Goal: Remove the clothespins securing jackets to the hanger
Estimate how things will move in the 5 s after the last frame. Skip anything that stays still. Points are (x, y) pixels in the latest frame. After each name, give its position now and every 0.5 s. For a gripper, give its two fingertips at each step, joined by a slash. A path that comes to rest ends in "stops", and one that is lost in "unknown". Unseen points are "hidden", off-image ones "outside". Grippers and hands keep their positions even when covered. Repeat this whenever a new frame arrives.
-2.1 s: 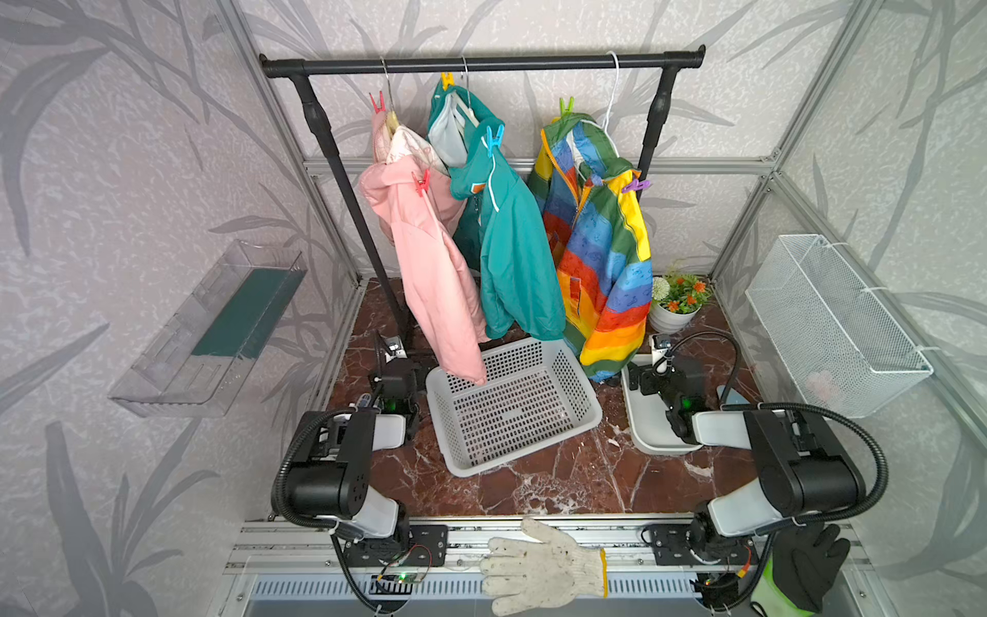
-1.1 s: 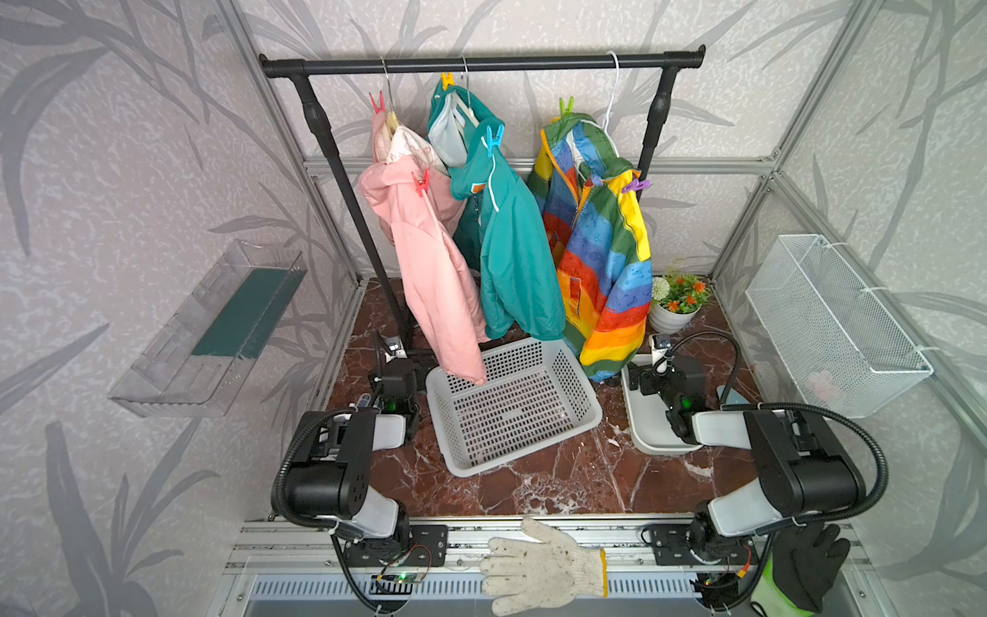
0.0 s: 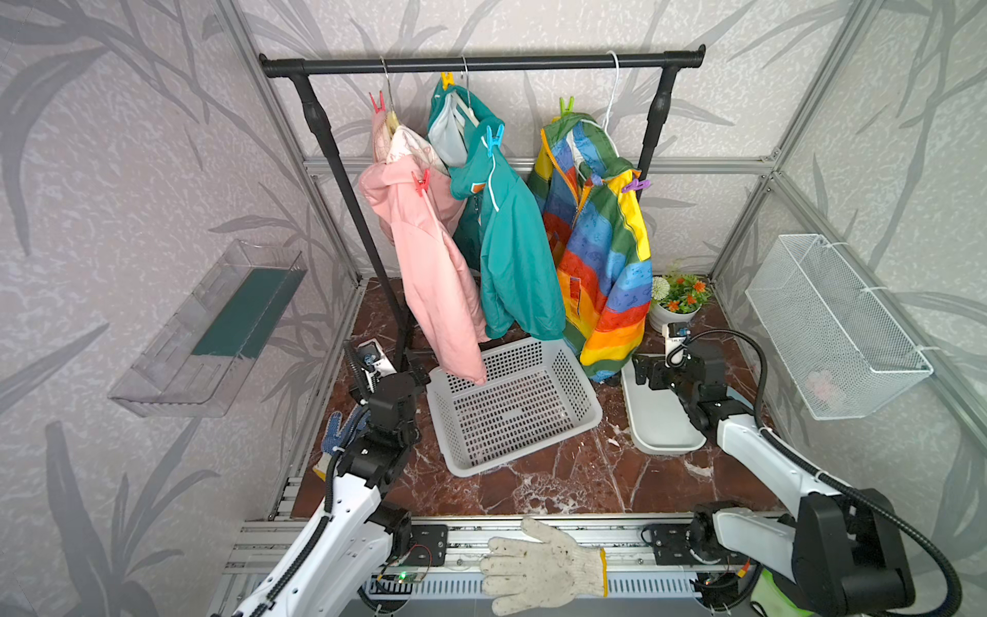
white wire hanger: (603, 136) (603, 136) (603, 136) (603, 136) (603, 136) (603, 136) (603, 136) (603, 136) (604, 135) (606, 134) (629, 133)
green clothespin: (566, 108) (566, 108) (566, 108) (566, 108) (566, 108) (567, 108) (566, 108) (565, 106) (572, 103) (580, 98) (629, 97)
left gripper: (395, 370)/(427, 362) (428, 375)/(459, 368) (477, 363)/(506, 361) (526, 350)/(553, 354) (601, 333)/(624, 346) (619, 272)/(642, 279) (628, 236)/(652, 240) (634, 217)/(657, 220) (634, 216)/(652, 220) (631, 219)/(643, 223) (628, 218)/(636, 221)
right gripper: (632, 369)/(642, 353) (632, 366)/(642, 350) (629, 363)/(639, 346) (625, 360)/(636, 343) (606, 367)/(615, 349) (594, 369)/(601, 351) (590, 371)/(596, 354) (587, 372)/(594, 355) (588, 371)/(594, 354) (590, 369)/(598, 352) (607, 375)/(613, 357)

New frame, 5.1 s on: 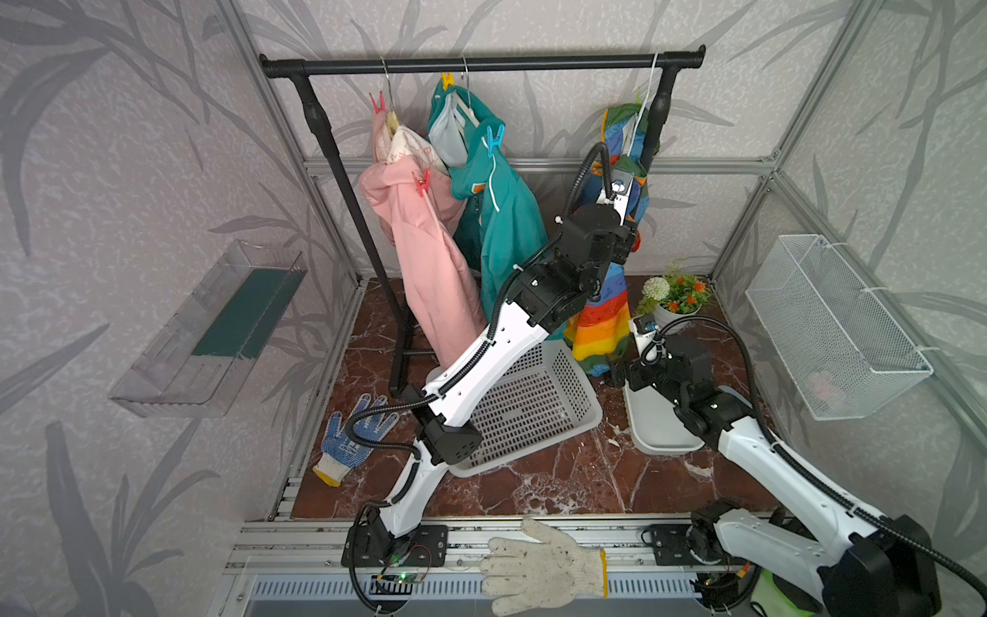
rainbow striped jacket: (611, 245) (614, 242) (611, 237) (606, 229) (592, 221) (579, 237) (569, 267) (557, 289) (545, 312) (534, 328) (527, 331)
white wire hanger: (632, 133) (633, 132) (630, 127) (623, 117) (604, 103) (591, 117) (588, 151) (571, 182) (554, 212) (540, 234) (530, 236)
green clothespin: (637, 97) hidden hidden hidden (606, 48) (608, 73) (612, 114) (602, 141) (591, 169) (581, 188) (571, 192)
left gripper: (628, 217)/(635, 221) (628, 216)/(635, 220) (627, 213)/(635, 216) (623, 206)/(631, 210) (605, 198)/(613, 201) (583, 213)/(591, 217) (563, 245)/(571, 248) (535, 278)/(542, 282) (506, 311)/(513, 315) (483, 335)/(489, 340) (470, 341)/(477, 345)
right gripper: (609, 376)/(615, 358) (610, 376)/(616, 358) (609, 375)/(615, 358) (608, 375)/(614, 358) (608, 375)/(614, 358) (612, 372)/(618, 355) (618, 367)/(625, 350) (611, 354)/(617, 338) (603, 342)/(610, 326) (597, 329)/(603, 314) (591, 319)/(597, 303)

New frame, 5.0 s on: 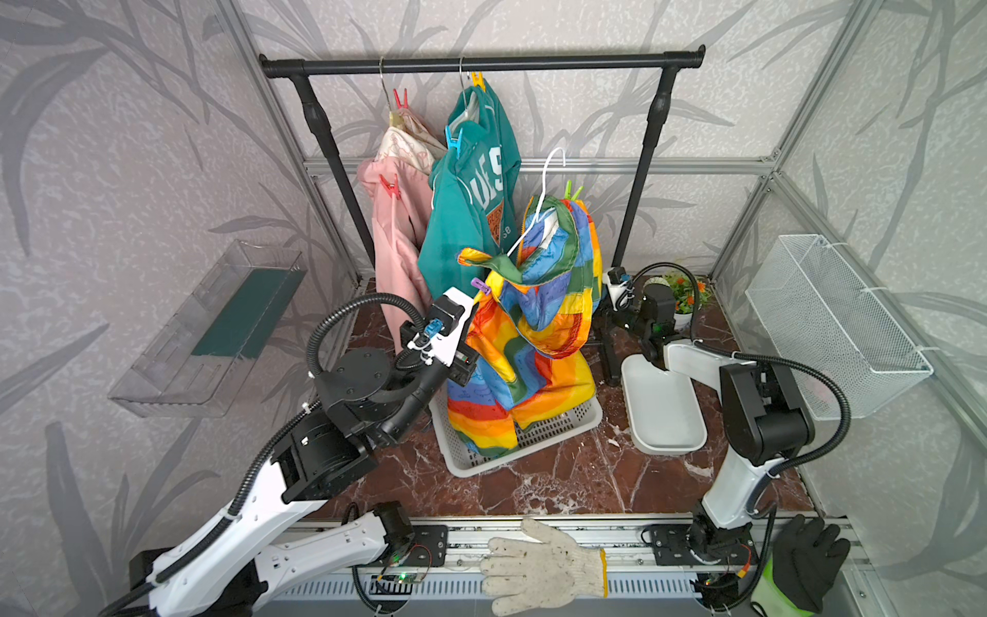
rainbow striped jacket: (527, 332) (518, 333) (506, 349) (498, 363) (501, 370) (510, 375) (516, 379) (518, 382) (521, 380) stops
white wire hanger: (531, 236) (520, 237) (509, 253) (504, 270) (520, 286) (533, 291) (537, 298) (544, 312) (562, 331) (577, 348) (581, 355)
green clothespin: (572, 193) (562, 191) (558, 215) (541, 242) (546, 257) (556, 263) (559, 271) (561, 285) (575, 303) (588, 318) (592, 322)
purple clothespin: (481, 287) (473, 288) (460, 302) (458, 314) (481, 326) (498, 325) (504, 333) (512, 348) (529, 368) (545, 386) (551, 392)
left gripper: (470, 341)/(477, 346) (465, 347)/(471, 351) (448, 366)/(454, 370) (447, 376)/(453, 380) (475, 378)/(481, 382) (491, 372)/(498, 377) (498, 376)/(504, 381) (506, 387)/(512, 392) (524, 402)/(529, 407) (541, 415)/(546, 420) (547, 420)/(552, 424)
right gripper: (592, 318)/(598, 302) (572, 340)/(578, 322) (542, 379)/(548, 359) (520, 398)/(526, 378) (530, 398)/(536, 379) (563, 388)/(569, 371) (601, 371)/(607, 354) (615, 341)/(617, 325) (609, 324)/(610, 308) (601, 314)/(601, 299) (594, 319)/(594, 303)

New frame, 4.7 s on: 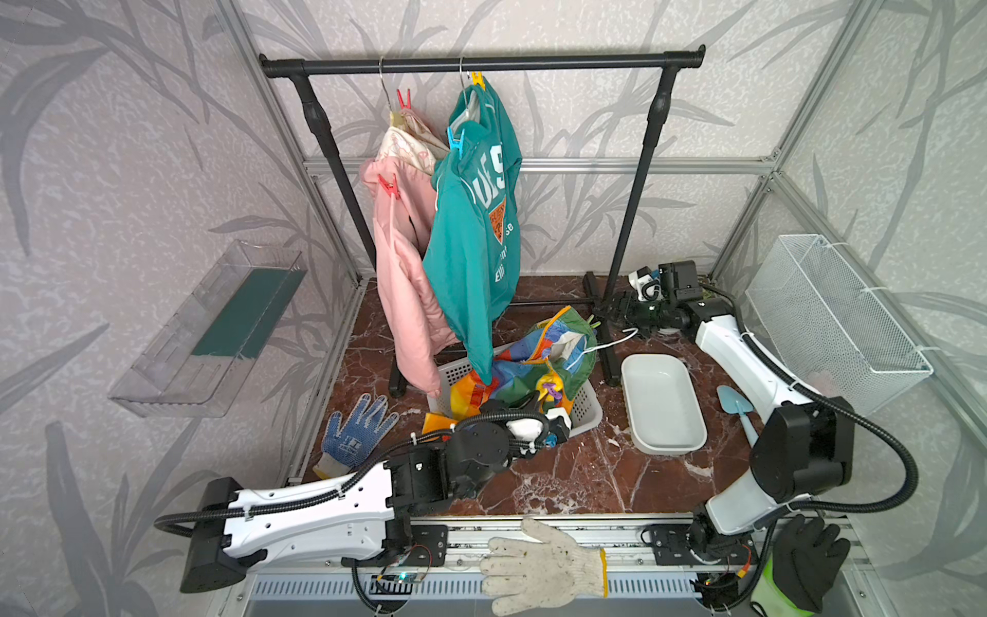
green clothespin: (592, 322) (592, 321) (594, 322) (594, 324) (595, 325) (595, 325) (596, 324) (602, 322) (626, 324) (637, 366) (638, 382)
right gripper: (597, 316)/(597, 301) (592, 321)/(592, 305) (594, 322)/(592, 308) (595, 324)/(593, 312) (597, 325)/(595, 316) (599, 325)/(596, 318) (601, 323)/(598, 318) (609, 321)/(606, 316) (635, 322)/(632, 316) (645, 360)/(637, 349) (650, 368)/(639, 355)

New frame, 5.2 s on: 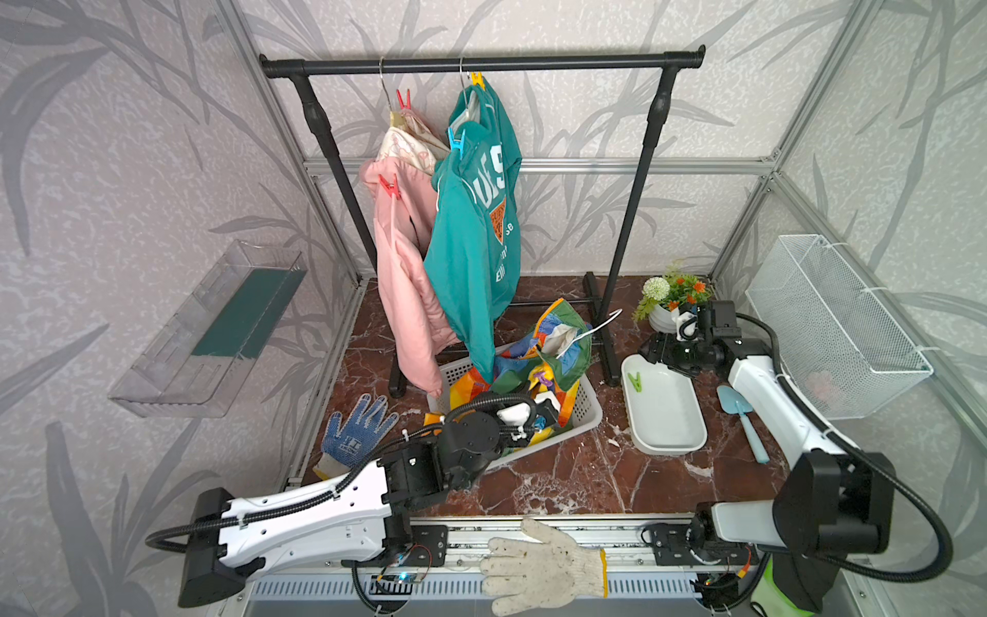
purple clothespin: (543, 379) (547, 364) (553, 356) (559, 357) (564, 368) (570, 370) (574, 370) (575, 370) (578, 369) (597, 368) (646, 385)
left gripper: (538, 412)/(543, 416) (541, 398)/(546, 403) (547, 391)/(551, 396) (553, 391)/(558, 396) (559, 397)/(564, 401) (565, 398)/(570, 403) stops
right gripper: (651, 364)/(640, 350) (627, 371)/(623, 354) (607, 371)/(607, 352) (590, 364)/(590, 346) (570, 366)/(566, 350) (567, 370)/(562, 355) (571, 372)/(563, 358) (572, 370)/(566, 361) (576, 370)/(572, 362) (597, 371)/(594, 364) (645, 386)/(646, 376)

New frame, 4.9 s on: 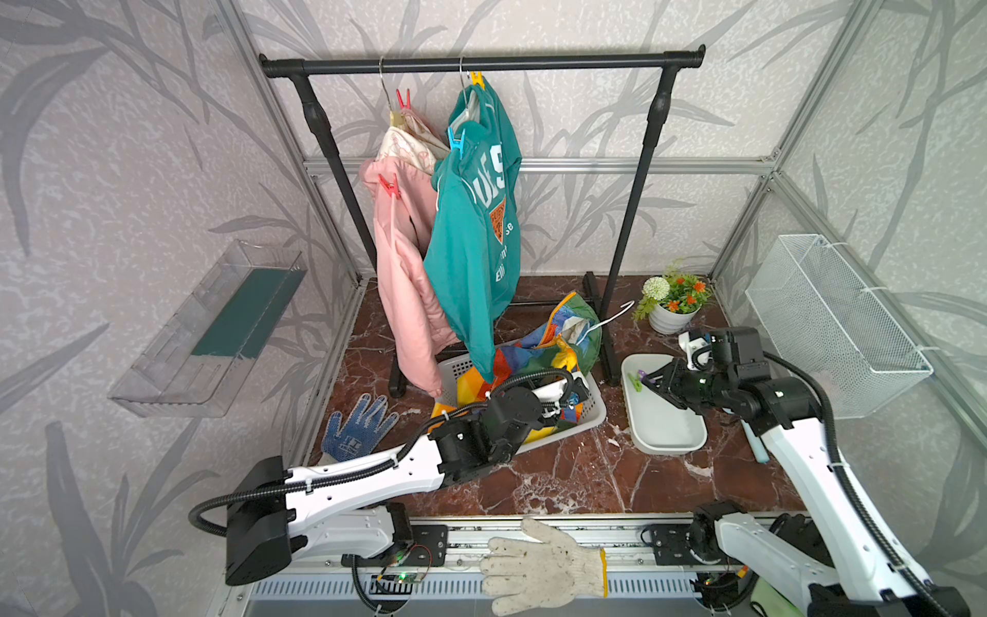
white wire hanger: (586, 333) (583, 329) (576, 325) (572, 324) (571, 324) (569, 324) (566, 324) (566, 324) (566, 323) (567, 321) (575, 317)
purple clothespin: (645, 378) (650, 413) stops
left gripper: (571, 398)/(575, 403) (562, 394)/(566, 399) (549, 388)/(553, 393) (541, 386)/(546, 391) (535, 386)/(540, 390) (531, 387)/(535, 392) (526, 389)/(531, 393) (517, 393)/(523, 398) (510, 397)/(516, 401) (503, 396)/(509, 400) (488, 389)/(494, 393)
right gripper: (645, 383)/(645, 375) (647, 401)/(654, 380) (629, 393)/(631, 374) (609, 370)/(609, 352) (589, 344)/(589, 327) (577, 325)/(575, 308) (578, 315)/(577, 298) (579, 310)/(580, 297) (580, 307)/(581, 296) (580, 302)/(581, 295) (586, 298)/(588, 292)

